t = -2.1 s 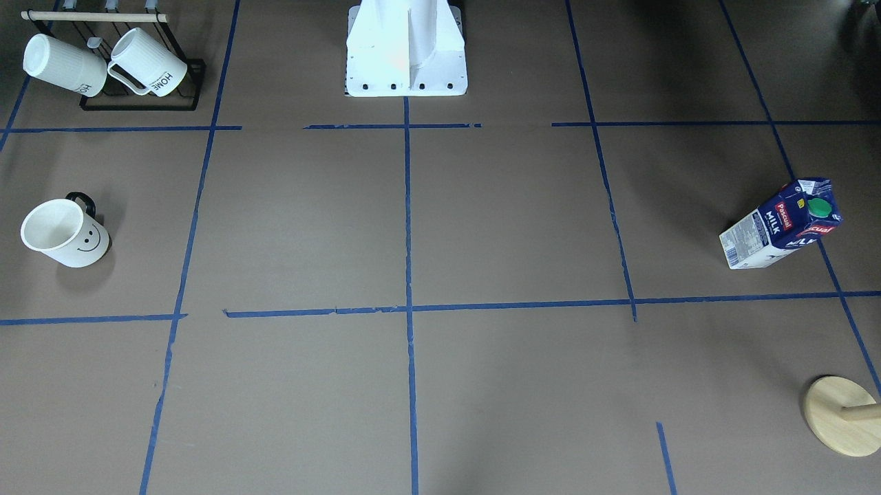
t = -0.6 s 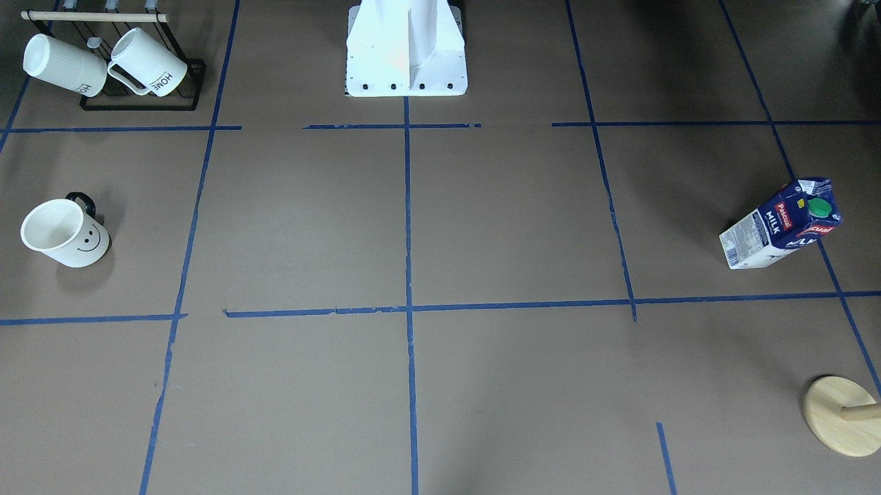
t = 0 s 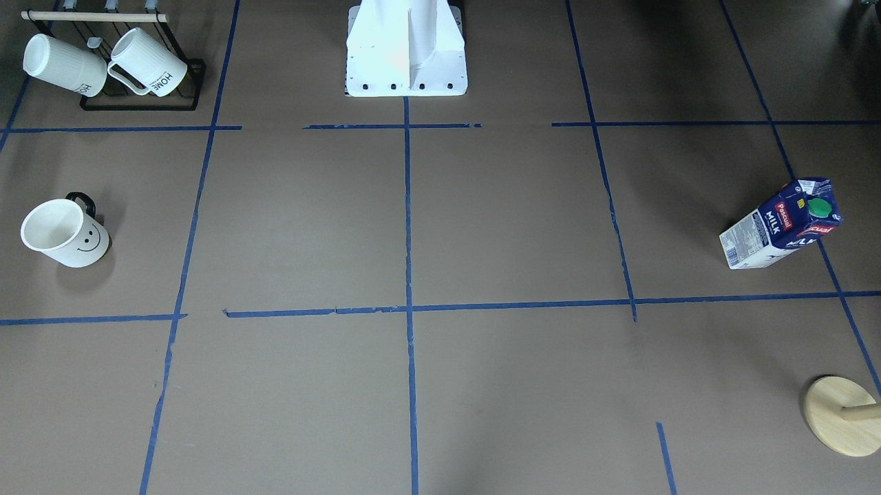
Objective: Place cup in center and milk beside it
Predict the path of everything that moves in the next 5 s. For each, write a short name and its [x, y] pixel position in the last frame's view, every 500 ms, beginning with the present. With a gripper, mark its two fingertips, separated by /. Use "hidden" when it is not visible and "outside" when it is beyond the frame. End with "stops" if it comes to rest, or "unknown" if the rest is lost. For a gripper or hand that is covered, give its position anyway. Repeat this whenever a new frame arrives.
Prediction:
white smiley mug with black handle: [66, 231] [66, 231] [66, 231] [66, 231] [66, 231] [69, 230] [73, 229] [78, 228] [179, 240] [281, 251] [363, 259]
robot's right gripper: outside outside [12, 211]/outside [40, 224]/outside [52, 232]/outside [54, 233]/[3, 233] [56, 236]/[37, 236] [52, 232]/[48, 232] [108, 236]/[104, 236] [261, 234]/[258, 234] [347, 255]/[344, 254]

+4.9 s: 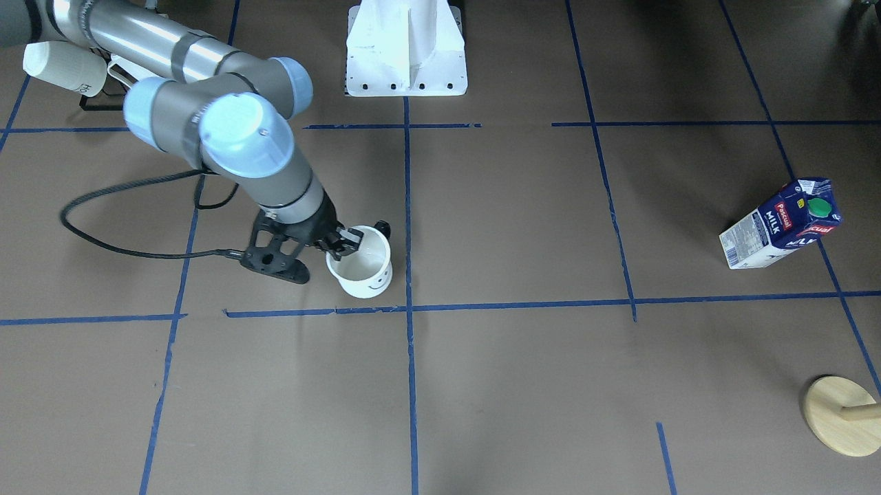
white smiley mug with black handle: [361, 260] [372, 257] [383, 254] [387, 254] [383, 255] stops
robot's left gripper: outside outside outside outside outside outside/[871, 156] [875, 180]/[823, 181] [856, 191]/[806, 193] [841, 199]/[791, 202] [836, 215]/[787, 219] [821, 222]/[786, 226]
robot's right gripper: [337, 254]/[334, 254] [367, 248]/[364, 247] [368, 245]/[364, 244] [375, 252]/[344, 244] [369, 258]/[319, 245] [322, 246]/[268, 237] [295, 238]/[240, 232] [280, 237]/[224, 231] [256, 234]/[200, 228] [241, 231]/[185, 225] [238, 230]/[181, 224]

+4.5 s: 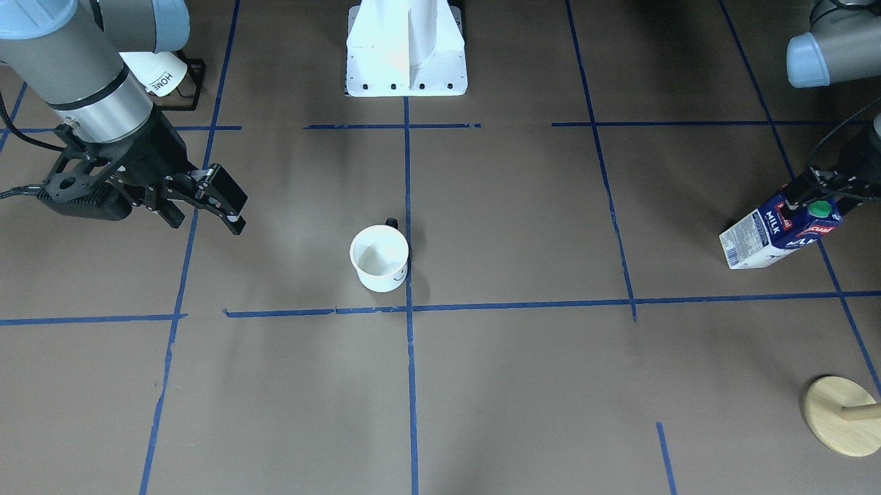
blue and white milk carton: [779, 224] [771, 211] [762, 199] [735, 192] [634, 211] [557, 225] [502, 234] [447, 244] [432, 246] stops
robot's left gripper: [836, 215]/[787, 218] [823, 222]/[786, 226] [805, 209]/[785, 211] [788, 179]/[764, 182] [688, 199]/[663, 201] [546, 227]/[521, 229] [471, 235]/[447, 237] [451, 245]/[427, 246] [461, 240]/[415, 243] [474, 234]/[415, 238] [518, 201]/[455, 205]
robot's right gripper: [242, 231]/[185, 225] [238, 230]/[181, 224] [237, 229]/[180, 223] [202, 223]/[142, 219] [26, 205]/outside outside outside outside outside outside outside

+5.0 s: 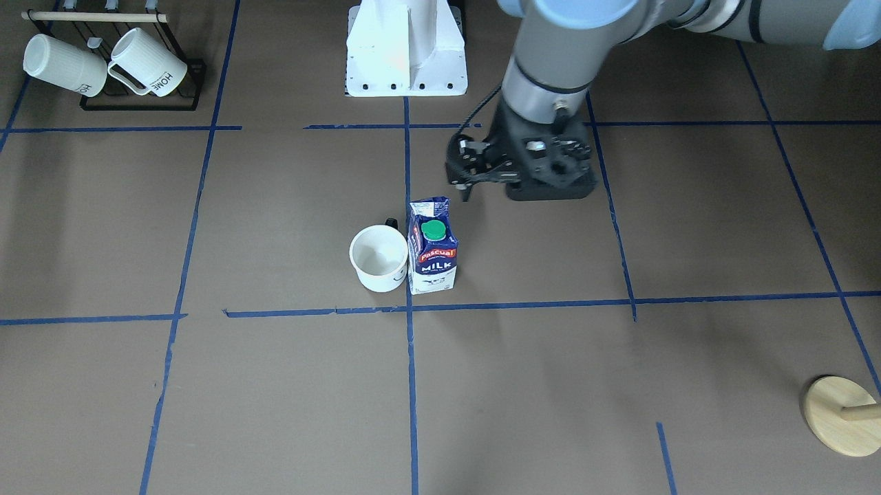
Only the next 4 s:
robot's left gripper: [525, 199]/[462, 202] [671, 197]/[607, 197] [844, 183]/[776, 181] outside/[877, 153] outside outside stops

